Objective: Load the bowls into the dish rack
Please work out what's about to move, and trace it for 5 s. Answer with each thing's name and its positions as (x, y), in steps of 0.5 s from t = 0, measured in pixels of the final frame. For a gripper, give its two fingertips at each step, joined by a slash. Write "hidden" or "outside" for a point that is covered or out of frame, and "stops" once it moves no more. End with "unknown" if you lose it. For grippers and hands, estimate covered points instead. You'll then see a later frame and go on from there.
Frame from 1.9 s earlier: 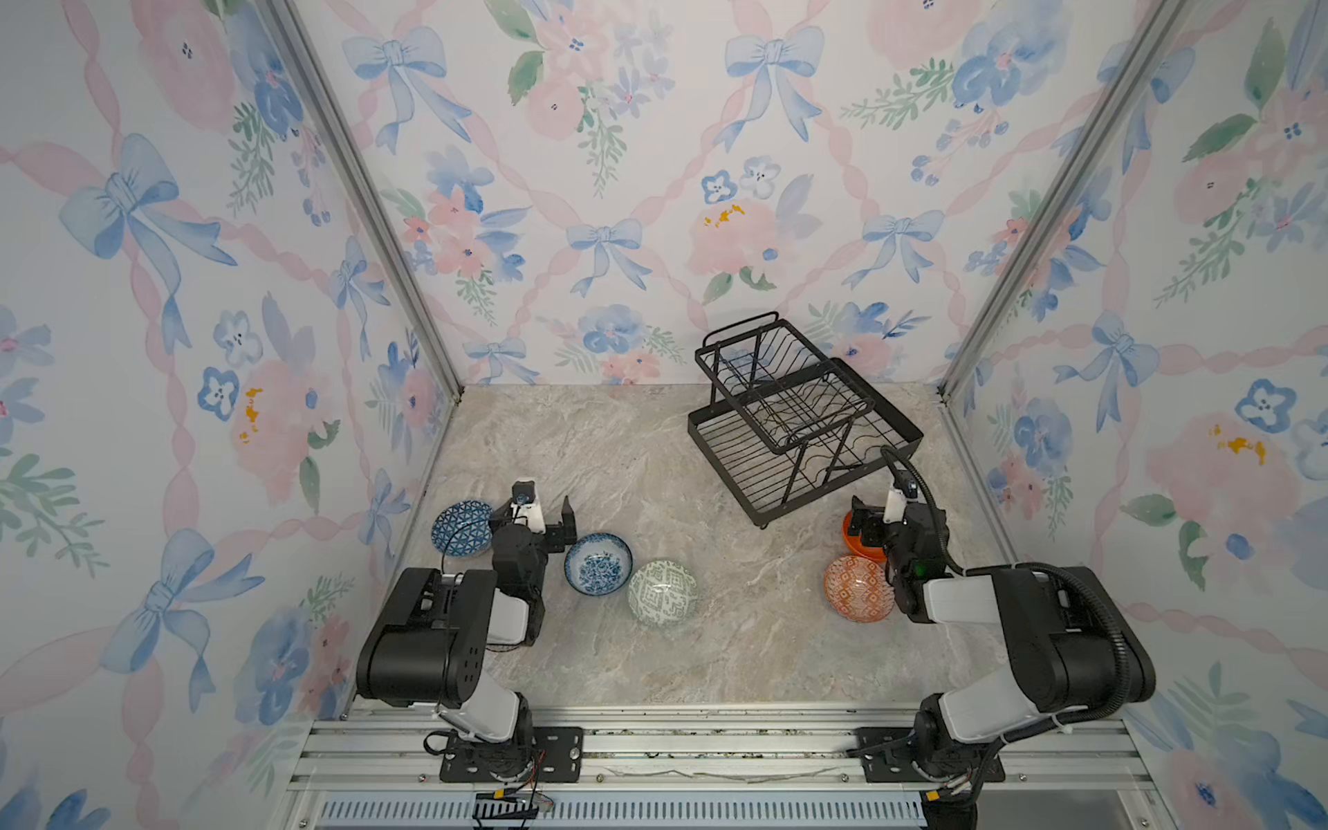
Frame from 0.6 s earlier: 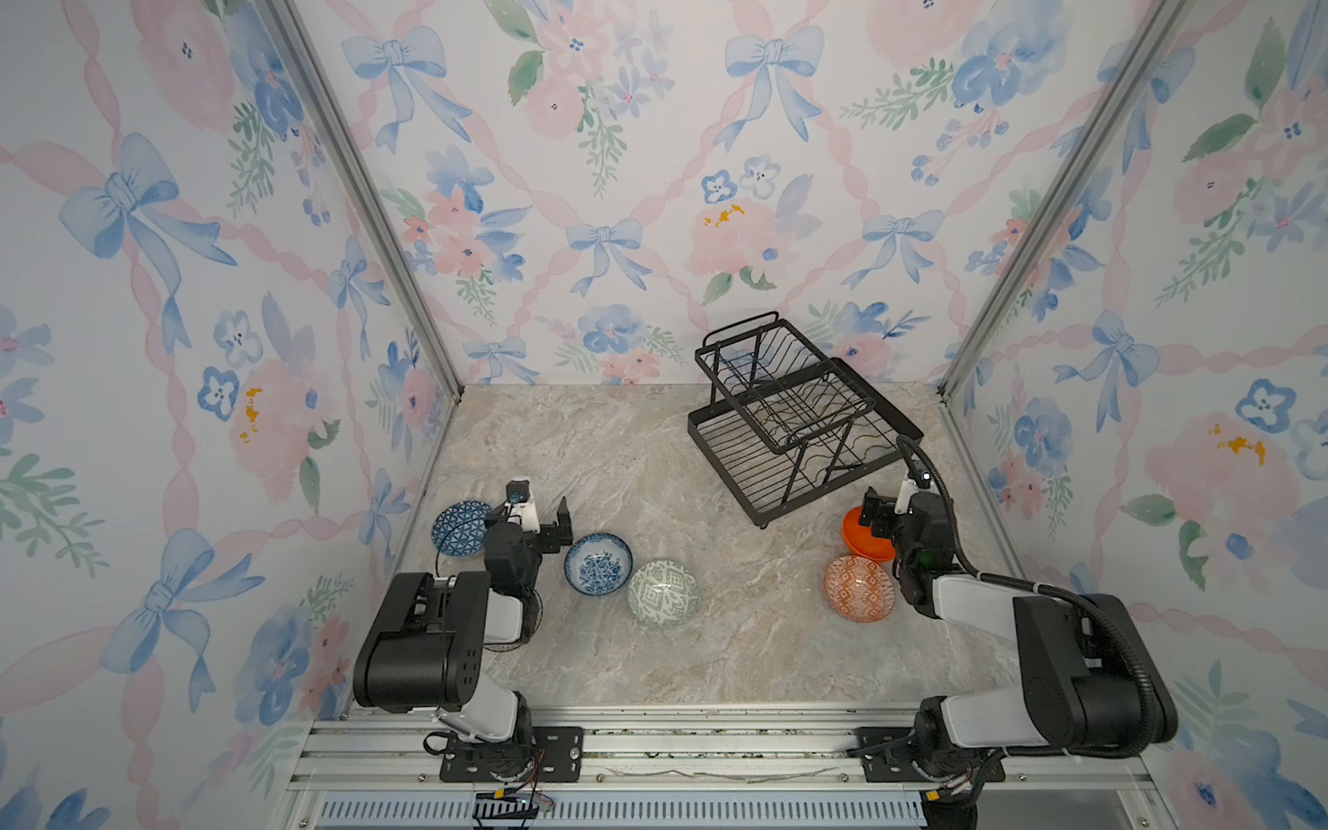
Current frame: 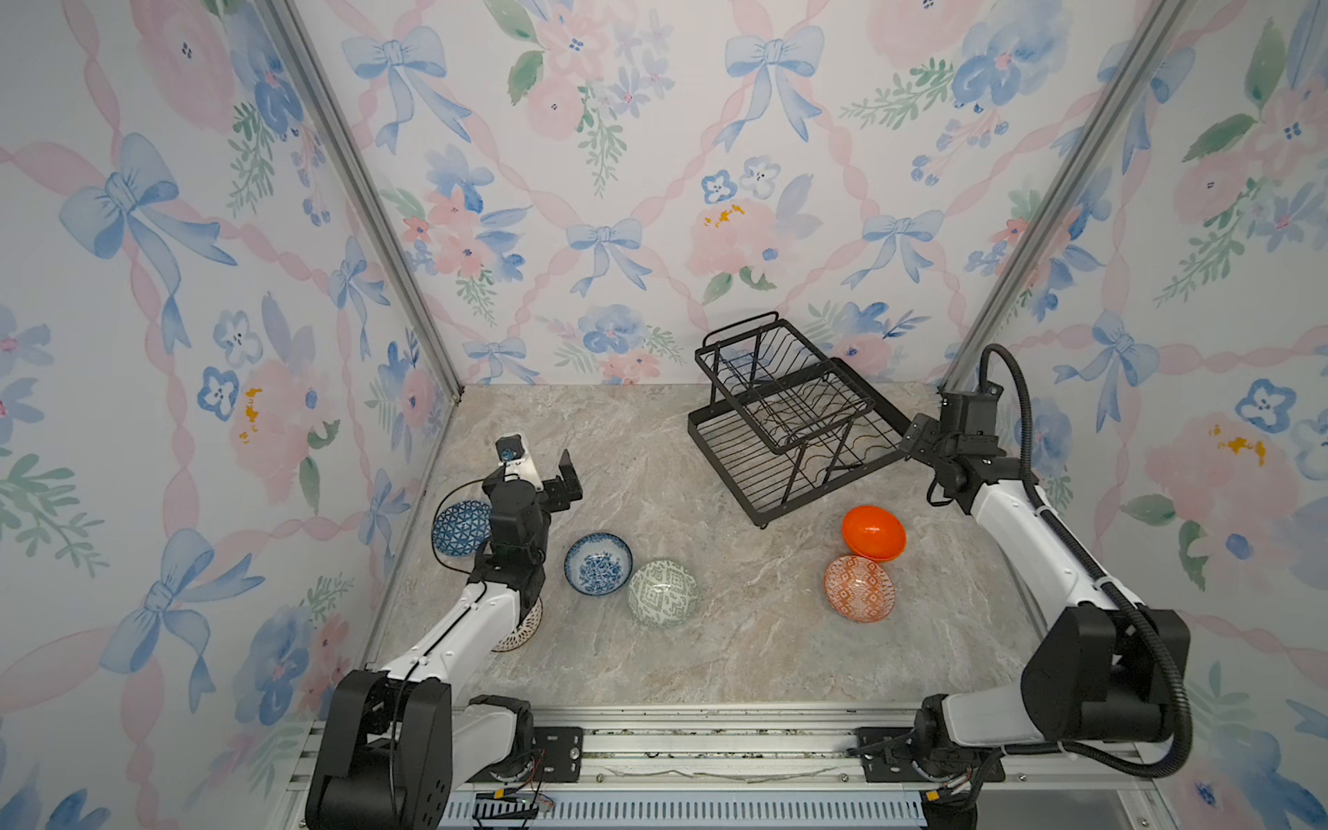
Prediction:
black wire dish rack: (801, 421) (801, 421) (801, 421) (801, 421) (795, 428) (786, 432) (786, 432) (786, 432) (786, 432) (768, 432) (726, 426)
robot's left gripper: (512, 462)/(564, 452) (575, 460)/(626, 449) (637, 463)/(688, 457) (621, 472)/(673, 463) (609, 481)/(661, 472) (606, 484)/(659, 476) (629, 475)/(681, 470) (651, 462)/(703, 459) (660, 447)/(712, 446) (623, 447)/(676, 440) (580, 468)/(629, 449)
robot's right gripper: (920, 431)/(973, 455) (911, 447)/(955, 475) (894, 435)/(931, 466) (879, 446)/(901, 468) (854, 473)/(864, 484) (833, 475)/(850, 491) (886, 403)/(922, 422) (878, 426)/(908, 434) (877, 433)/(898, 437) (867, 445)/(878, 446) (826, 464)/(832, 465)

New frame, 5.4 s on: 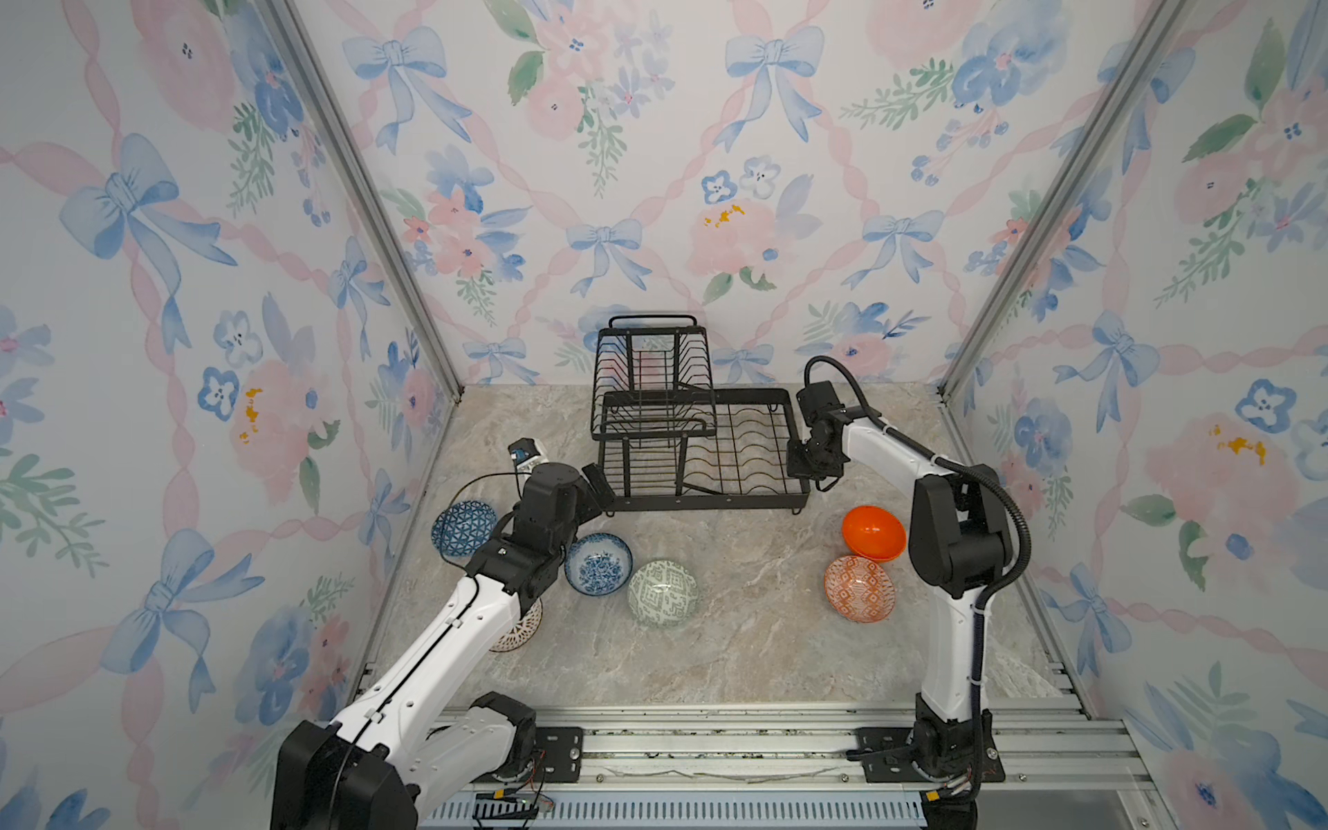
robot's left gripper: (554, 493)/(598, 467) (553, 511)/(595, 485) (557, 513)/(600, 487) (553, 513)/(595, 486) (517, 508)/(559, 477) (532, 503)/(575, 478) (502, 494)/(547, 464) (474, 530)/(518, 500) (483, 522)/(513, 509) (491, 503)/(501, 498) (485, 504)/(487, 503)
robot's right gripper: (798, 473)/(801, 473) (779, 471)/(780, 471) (804, 462)/(805, 462) (791, 462)/(813, 466) (799, 440)/(845, 454) (807, 450)/(856, 466) (771, 470)/(822, 471) (775, 482)/(826, 483) (783, 492)/(834, 496) stops

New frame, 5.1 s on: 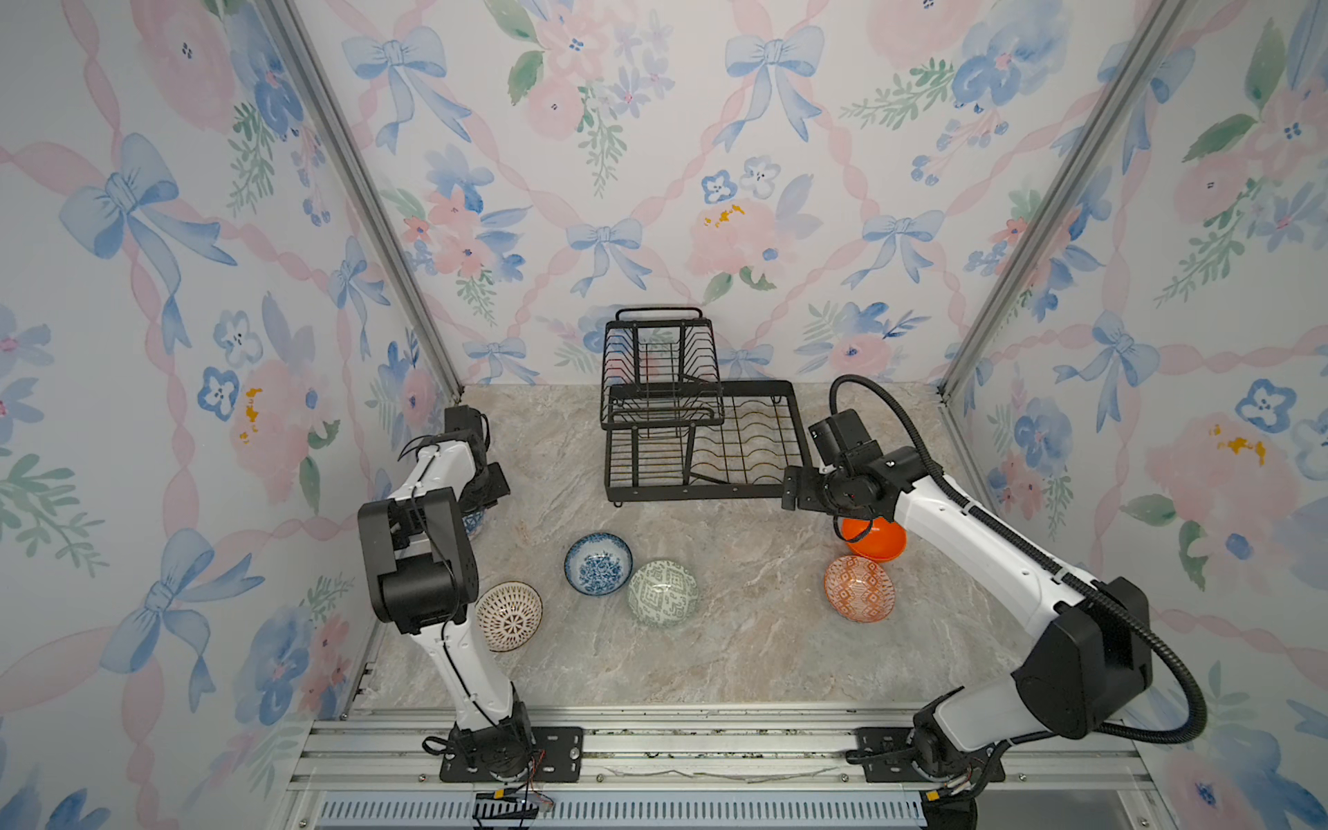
dark blue patterned bowl: (457, 517) (517, 511) (533, 509) (538, 508) (542, 506) (543, 498) (535, 454) (579, 333) (707, 310) (774, 317) (788, 326)
robot's left gripper: (485, 502)/(486, 502) (557, 493)/(557, 493) (567, 509)/(578, 504) (498, 489)/(518, 479) (505, 520)/(522, 513) (518, 513)/(518, 512) (509, 469)/(509, 469) (539, 337)/(539, 337) (668, 298)/(668, 298) (743, 316)/(743, 316) (752, 318)/(753, 318)
robot's right gripper: (784, 493)/(836, 500) (785, 493)/(837, 501) (789, 500)/(841, 509) (789, 500)/(841, 508) (789, 497)/(842, 505) (792, 496)/(844, 504) (793, 460)/(845, 471) (803, 381)/(847, 410) (840, 262)/(846, 319) (820, 253)/(809, 316) (803, 272)/(792, 316)

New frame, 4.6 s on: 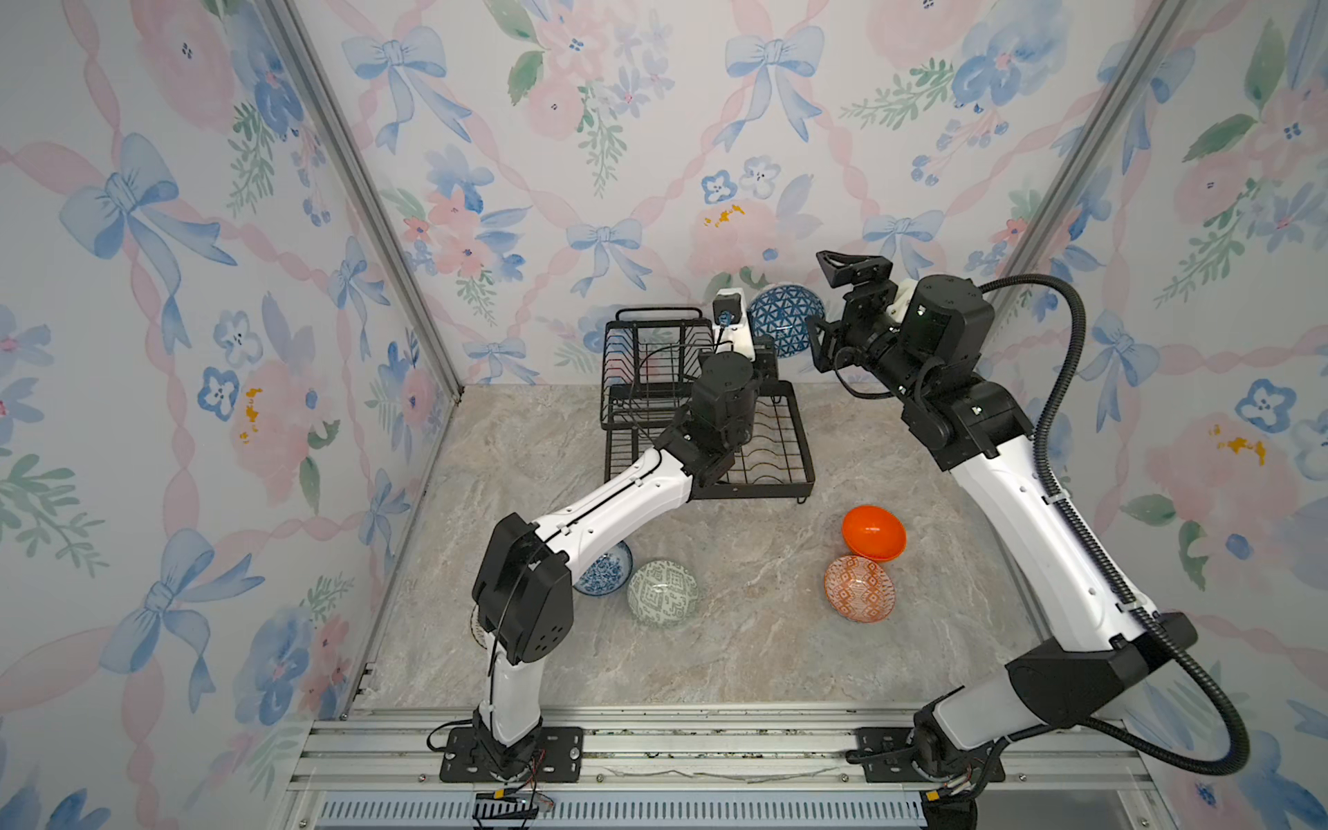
dark blue patterned bowl: (784, 320) (789, 328) (778, 328) (778, 328) (807, 338) (826, 371) (793, 396) (751, 419) (733, 405) (708, 400) (698, 397)
robot's left gripper: (746, 315)/(746, 315) (752, 322)/(752, 322) (745, 331)/(745, 331) (737, 337)/(751, 336) (700, 341)/(767, 335) (632, 338)/(694, 334) (565, 367)/(616, 359) (591, 387)/(634, 387) (598, 384)/(642, 398) (621, 375)/(666, 398) (624, 378)/(669, 401)
robot's right gripper: (819, 254)/(807, 315) (799, 277)/(789, 318) (790, 289)/(787, 300) (784, 297)/(784, 299) (819, 305)/(818, 307) (832, 340)/(832, 342) (793, 368)/(794, 370) (748, 393)/(748, 395) (723, 380)/(723, 381) (705, 380)/(705, 382) (699, 372)/(700, 374)

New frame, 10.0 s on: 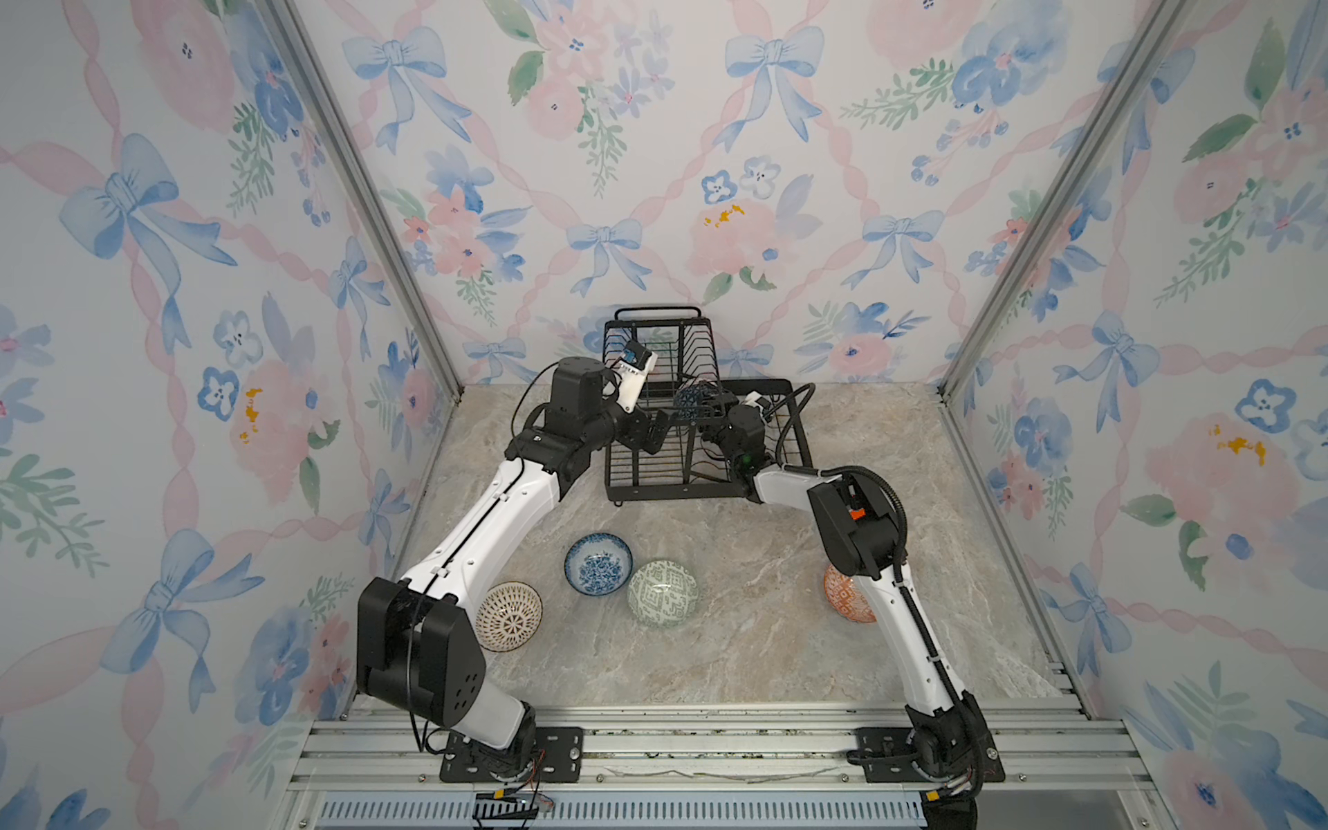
white bowl with brown lattice pattern: (506, 616) (506, 616) (506, 616) (506, 616) (506, 616) (506, 616) (506, 616) (506, 616) (506, 616) (509, 592) (521, 548)
robot's left gripper: (630, 388)/(675, 411) (627, 386)/(673, 410) (629, 385)/(677, 403) (632, 378)/(680, 385) (584, 431)/(629, 409) (526, 532)/(561, 492) (520, 570)/(557, 531) (521, 609)/(553, 570) (527, 603)/(544, 585) (531, 577)/(532, 576) (541, 524)/(541, 524)
robot's right gripper: (700, 381)/(698, 395) (714, 384)/(711, 401) (740, 374)/(737, 404) (769, 348)/(777, 382) (759, 360)/(795, 376) (735, 410)/(783, 402) (682, 447)/(731, 417) (683, 455)/(733, 422) (697, 455)/(750, 423) (706, 454)/(759, 423) (710, 455)/(764, 425)

